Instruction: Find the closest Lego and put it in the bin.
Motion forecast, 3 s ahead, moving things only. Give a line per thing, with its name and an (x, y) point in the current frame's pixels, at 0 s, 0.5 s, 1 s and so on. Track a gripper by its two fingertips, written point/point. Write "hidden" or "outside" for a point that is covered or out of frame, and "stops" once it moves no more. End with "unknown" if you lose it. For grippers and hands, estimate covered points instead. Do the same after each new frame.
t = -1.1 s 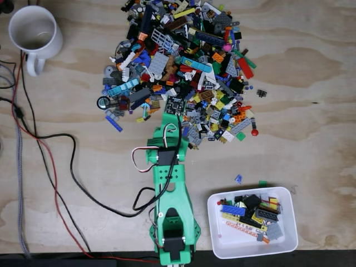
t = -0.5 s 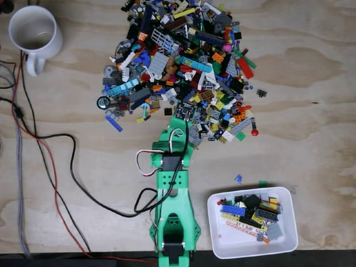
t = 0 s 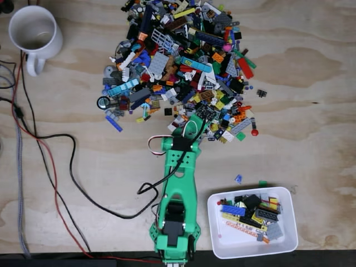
gripper: (185, 155)/(179, 148) (190, 150)/(186, 143) (192, 147)/(189, 141) (192, 149)/(190, 144) (193, 143)/(190, 139) (239, 175)/(238, 169) (248, 223)/(248, 215)

